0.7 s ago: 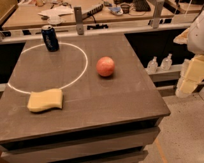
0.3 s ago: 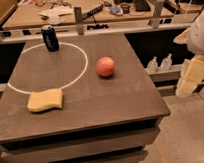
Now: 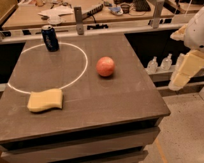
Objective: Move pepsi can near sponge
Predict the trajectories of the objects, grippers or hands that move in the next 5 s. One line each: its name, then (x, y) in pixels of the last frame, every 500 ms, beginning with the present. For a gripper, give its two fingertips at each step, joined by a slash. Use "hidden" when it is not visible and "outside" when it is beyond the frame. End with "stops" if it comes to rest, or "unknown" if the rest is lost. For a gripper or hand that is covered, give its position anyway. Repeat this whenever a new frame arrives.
robot gripper: (173, 87)/(171, 36) (154, 61)/(164, 20) (143, 52)/(159, 15) (130, 49)/(149, 17) (105, 44)/(126, 20) (84, 39)/(106, 20) (74, 40)/(94, 19) (64, 40)/(83, 22) (54, 41)/(72, 24) (45, 42)/(61, 25) (43, 40)/(53, 27)

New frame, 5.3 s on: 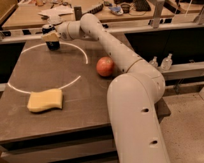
blue pepsi can: (51, 37) (57, 39) (55, 43) (53, 46) (48, 51) (44, 60) (40, 70) (40, 70) (40, 71) (43, 72) (44, 72)
red apple: (106, 67) (106, 67) (106, 67) (106, 67) (106, 67) (108, 72) (114, 88) (139, 103) (165, 159) hidden hidden
robot gripper: (42, 38)/(49, 29) (50, 39)/(56, 30) (49, 44)/(55, 33) (46, 47)/(51, 35) (41, 53)/(47, 40) (37, 63)/(44, 48) (32, 73)/(40, 58) (32, 74)/(39, 59) (32, 75)/(39, 59) (35, 82)/(40, 55) (46, 85)/(55, 50)

